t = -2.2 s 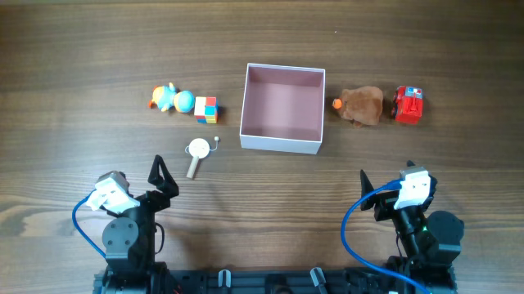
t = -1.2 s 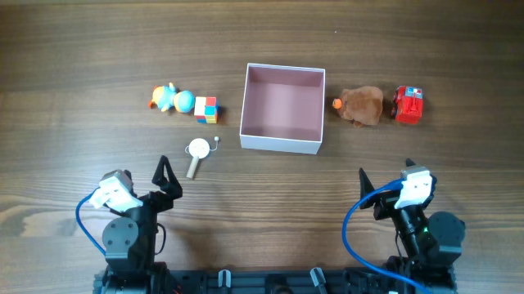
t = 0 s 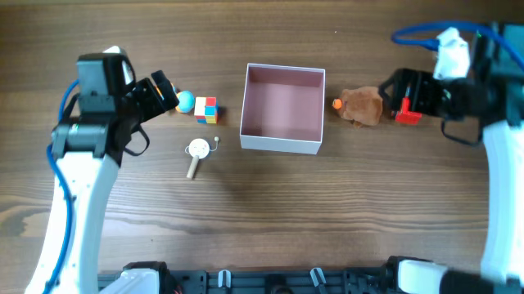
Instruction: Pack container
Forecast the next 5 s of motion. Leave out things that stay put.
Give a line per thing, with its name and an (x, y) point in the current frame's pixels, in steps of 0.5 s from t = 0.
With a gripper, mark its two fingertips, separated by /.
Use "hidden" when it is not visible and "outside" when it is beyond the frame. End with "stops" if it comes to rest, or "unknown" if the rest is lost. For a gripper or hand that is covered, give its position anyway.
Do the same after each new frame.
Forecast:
brown plush animal: (359, 106) (359, 106) (359, 102) (359, 81) (359, 60) (301, 70) (277, 87) (272, 100) (271, 108) stops
robot's right gripper: (379, 90)/(421, 96) (351, 96)/(391, 100) (353, 97)/(390, 103) (360, 112)/(365, 113) (364, 72)/(368, 73) (293, 74)/(299, 75) (274, 97)/(279, 98) (262, 99)/(285, 104) (263, 93)/(292, 95) (340, 61)/(386, 69) (400, 97)/(440, 112)

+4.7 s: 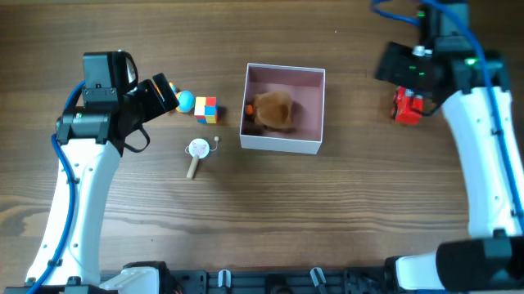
red toy truck: (408, 105) (408, 105) (407, 104) (404, 103) (398, 97) (372, 72) (322, 75) (307, 93) (308, 100) stops
robot's right gripper: (390, 69)/(434, 85) (395, 102)/(433, 114) (394, 113)/(416, 119) (391, 110)/(419, 117) (397, 109)/(412, 114) (377, 84)/(395, 87) (307, 86)/(325, 89) (299, 101)/(315, 104) (301, 102)/(326, 101) (294, 87)/(327, 85) (259, 110)/(295, 103)

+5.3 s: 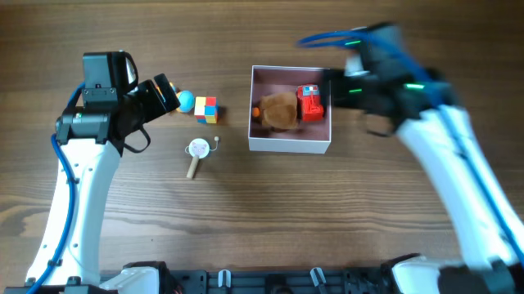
multicoloured puzzle cube: (206, 110) (206, 110) (206, 110) (206, 110) (206, 110) (207, 110) (208, 114) (218, 107) (235, 91) hidden hidden
robot's left gripper: (133, 111)/(172, 92) (158, 109)/(198, 98) (184, 98)/(219, 98) (197, 103)/(226, 108) (190, 104)/(221, 105) (195, 112)/(221, 113) (199, 113)/(216, 113) (198, 114)/(216, 114) (265, 99)/(285, 101) (309, 123)/(328, 127) (305, 123)/(323, 125)
robot's right gripper: (324, 86)/(369, 90) (427, 90)/(471, 115) stops

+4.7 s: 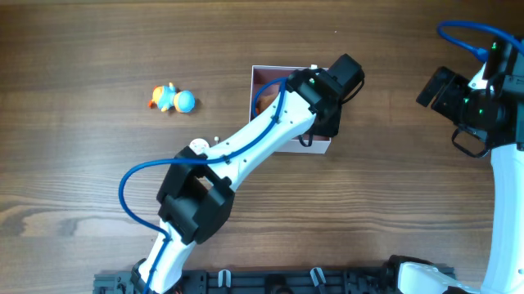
blue and orange toy duck: (172, 99) (172, 99) (172, 99) (172, 99) (172, 99) (172, 99) (172, 99) (172, 99) (172, 99) (173, 101) (195, 101)
robot's left gripper: (306, 123)/(324, 126) (305, 124)/(323, 126) (300, 125)/(328, 128) (225, 92)/(268, 90) (175, 89)/(210, 83) (178, 86)/(221, 81) (179, 85)/(222, 80) (168, 91)/(209, 86) (163, 95)/(195, 88) (178, 101)/(205, 99) (188, 107)/(188, 107)

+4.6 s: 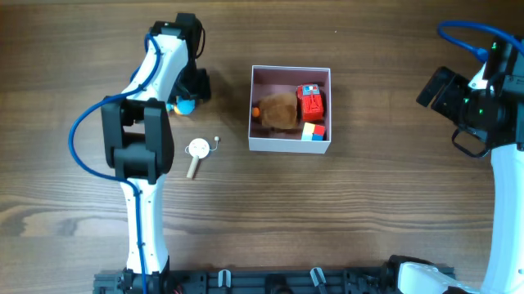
blue and orange toy duck: (173, 101) (200, 101) (228, 101) (256, 109) (275, 124) (279, 129) (280, 133) stops
robot's left gripper: (180, 104)/(202, 103) (187, 109)/(187, 109) (213, 87)/(215, 87) (282, 108)/(284, 108) (282, 123)/(287, 123) (278, 131)/(288, 131) (284, 140)/(305, 138) (281, 124)/(305, 120) (204, 115)/(242, 112) (182, 125)/(218, 124) (125, 157)/(178, 149)

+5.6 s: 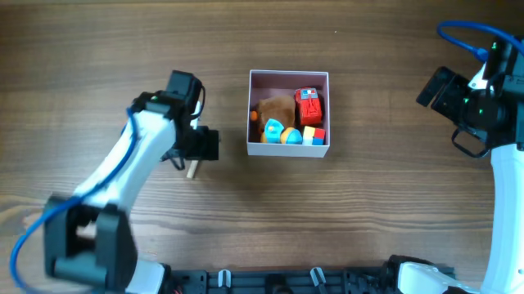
white rattle drum with wooden handle: (198, 155) (198, 158) (198, 160) (197, 163) hidden hidden (298, 122) stops
robot's left gripper: (173, 155)/(211, 155) (183, 160)/(212, 163) (189, 170)/(204, 173) (192, 171)/(194, 171) (261, 109)/(263, 109) (300, 125)/(302, 126) (294, 133)/(299, 133) (286, 119)/(322, 118) (182, 85)/(237, 77) (62, 127)/(122, 99) (63, 126)/(122, 98)

